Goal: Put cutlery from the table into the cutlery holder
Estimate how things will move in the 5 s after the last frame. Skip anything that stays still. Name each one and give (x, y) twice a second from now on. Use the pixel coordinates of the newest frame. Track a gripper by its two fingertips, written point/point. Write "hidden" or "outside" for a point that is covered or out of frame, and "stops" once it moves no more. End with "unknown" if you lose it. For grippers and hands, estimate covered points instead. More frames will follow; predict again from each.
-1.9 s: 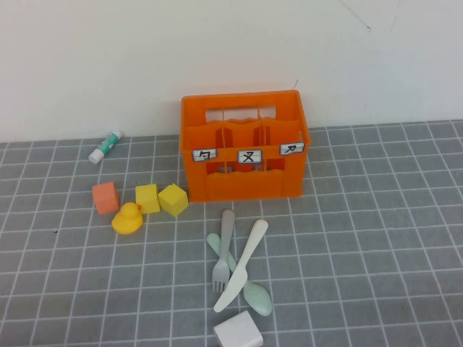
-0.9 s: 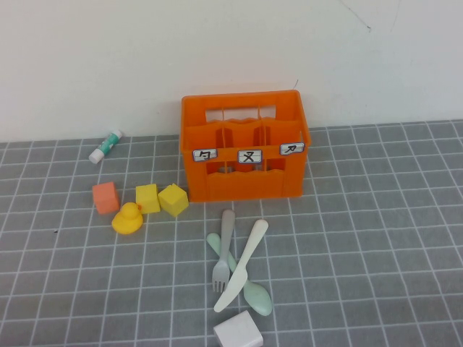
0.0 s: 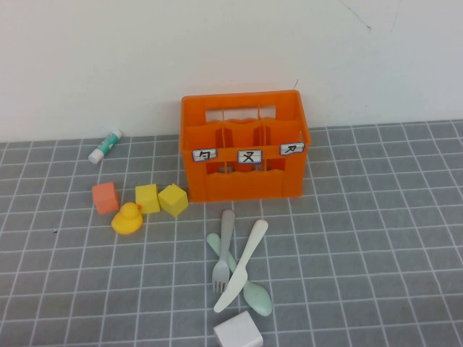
grey fork: (224, 252) (224, 252) (224, 252) (224, 252) (224, 252) (224, 252) (224, 252) (224, 252) (220, 241) (213, 222) (224, 186)
robot's right gripper: outside outside outside (412, 253)/(412, 253) (304, 231)/(304, 231) (244, 247)/(253, 239) (203, 233)/(226, 225) (212, 244)/(235, 238) (220, 248)/(227, 247) (229, 224)/(232, 222) (129, 210)/(132, 206)

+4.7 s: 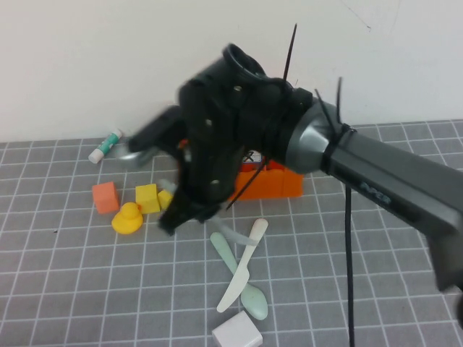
grey fork: (211, 215) (233, 167) (255, 120) (245, 91) (245, 80) (241, 75) (230, 57) (231, 51) (237, 85) (242, 141) (253, 152)
robot's right gripper: (199, 217)/(202, 214) (164, 163)/(166, 158) (247, 128)/(251, 124) (240, 93)/(244, 91) (230, 77)/(233, 73) (240, 73)/(244, 70) (211, 49)/(214, 47) (219, 41)/(221, 39) (225, 79)/(228, 76) (219, 103)/(230, 94) (228, 74)/(230, 70)

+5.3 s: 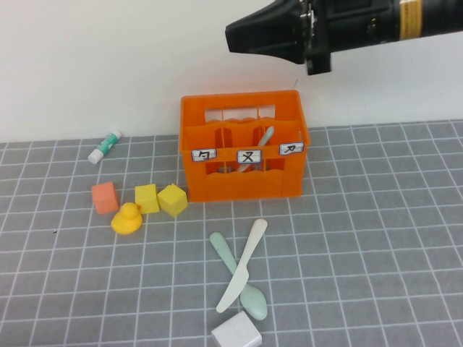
white plastic knife: (242, 267) (242, 267) (242, 267) (242, 267) (242, 267) (242, 267) (242, 267) (242, 267) (247, 268) (266, 267) (271, 239)
mint green spoon: (241, 280) (241, 280) (241, 280) (241, 280) (241, 280) (241, 280) (241, 280) (241, 280) (245, 280) (259, 282) (261, 283)
robot's right gripper: (231, 32)/(231, 32) (242, 102)/(242, 102) (225, 84)/(225, 84) (249, 61)/(249, 61) (284, 202)/(284, 202) (274, 245)/(274, 245) (200, 243)/(223, 233) (224, 236)/(254, 236) (243, 250)/(273, 250) (259, 258)/(263, 257) (247, 241)/(250, 238)

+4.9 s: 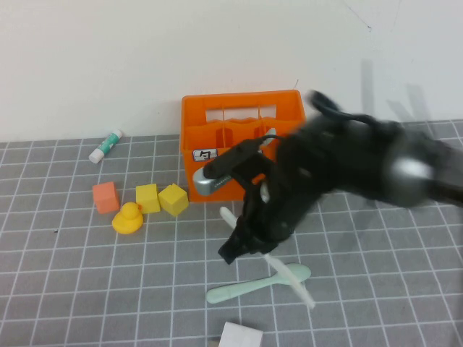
white plastic knife: (268, 258) (280, 165) (291, 72) (284, 99) (277, 126) (274, 137) stops
robot's right gripper: (250, 246)/(253, 243) (309, 114)/(313, 113) (284, 61)/(289, 59) (273, 80)/(278, 78) (276, 94)/(296, 84) (383, 84)/(384, 83) outside outside outside outside outside

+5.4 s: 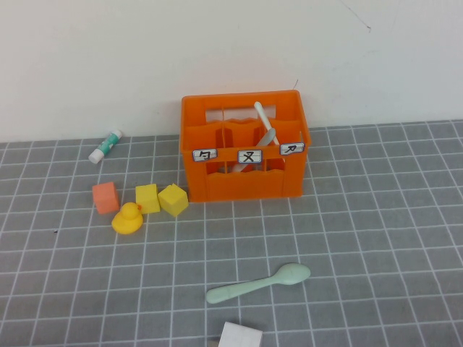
mint green spoon: (261, 283) (261, 283) (261, 283) (261, 283) (261, 283) (261, 283) (261, 283) (261, 283) (261, 283) (261, 285) (268, 269)
robot's left gripper: outside outside (8, 338)/(8, 338) (29, 315)/(29, 315) outside (82, 183)/(93, 192) (176, 259)/(185, 282) (222, 290)/(229, 315) (241, 295)/(249, 319) (245, 295)/(249, 319) (246, 300)/(248, 308)

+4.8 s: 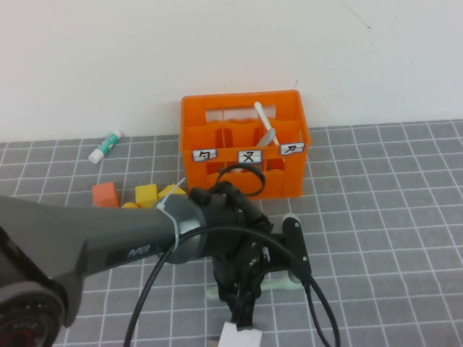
mint green spoon: (261, 286) (277, 242) (294, 198) (263, 159) (232, 121) (207, 96) (205, 127) (211, 143) (220, 150) stops
robot's left gripper: (245, 300)/(247, 311) (255, 283)/(256, 286) (279, 225)/(281, 228) (223, 90)/(226, 91) (217, 89)/(219, 89) (222, 134)/(224, 134) (221, 140)/(225, 141) (207, 117)/(226, 119) (158, 144)/(159, 144) (97, 228)/(97, 228) (34, 275)/(34, 275)

